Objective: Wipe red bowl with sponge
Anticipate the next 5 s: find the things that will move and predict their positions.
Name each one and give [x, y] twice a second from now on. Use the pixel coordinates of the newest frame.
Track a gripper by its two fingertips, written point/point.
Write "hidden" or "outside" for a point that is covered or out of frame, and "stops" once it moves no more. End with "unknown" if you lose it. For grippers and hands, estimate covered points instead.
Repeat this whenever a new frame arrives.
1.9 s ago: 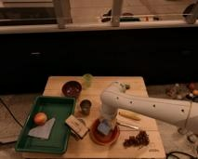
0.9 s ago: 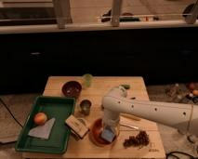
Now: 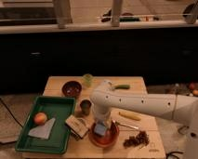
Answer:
blue sponge: [101, 129] [102, 136] [105, 132] [103, 129] [103, 133] [105, 135] [107, 131] [101, 130] [104, 136] [107, 132] [107, 129]
robot's right gripper: [101, 126]/[99, 126] [102, 133]/[101, 133] [108, 131]/[107, 131] [102, 126]/[101, 126] [99, 131]/[97, 131] [107, 134]/[105, 134] [108, 129]/[107, 128] [100, 128]/[99, 128] [102, 134]/[100, 134] [107, 130]/[105, 130] [106, 126]/[104, 126]

